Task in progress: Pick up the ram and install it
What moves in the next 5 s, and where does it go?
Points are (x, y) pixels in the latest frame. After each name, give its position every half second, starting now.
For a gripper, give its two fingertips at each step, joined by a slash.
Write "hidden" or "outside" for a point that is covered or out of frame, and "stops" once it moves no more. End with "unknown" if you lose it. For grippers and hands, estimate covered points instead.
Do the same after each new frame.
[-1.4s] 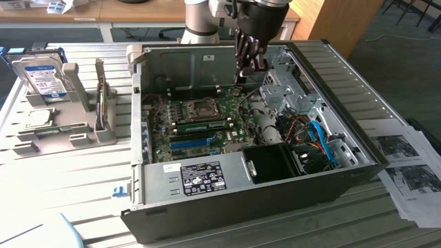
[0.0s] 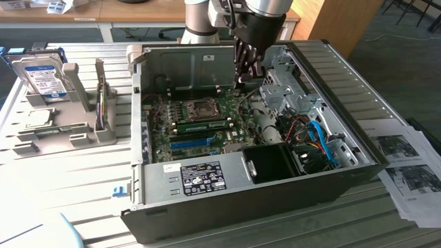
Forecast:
black robot gripper: (237, 85)/(238, 87) (237, 87)/(238, 89) (236, 88)/(237, 91) (236, 90)/(237, 93) (235, 92)/(237, 95) (235, 94)/(237, 96) (235, 95)/(236, 98) (235, 97)/(236, 99) (235, 98)/(236, 101) (234, 100)/(236, 103) (234, 102)/(235, 105)

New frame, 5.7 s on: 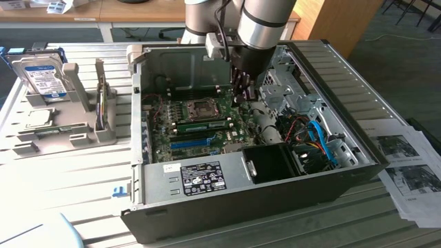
black robot gripper: (234, 104)/(235, 107) (234, 105)/(235, 108) (233, 107)/(235, 109) (233, 107)/(234, 110) (233, 109)/(234, 111) (233, 110)/(234, 113) (233, 111)/(234, 114) (232, 112)/(234, 115) stops

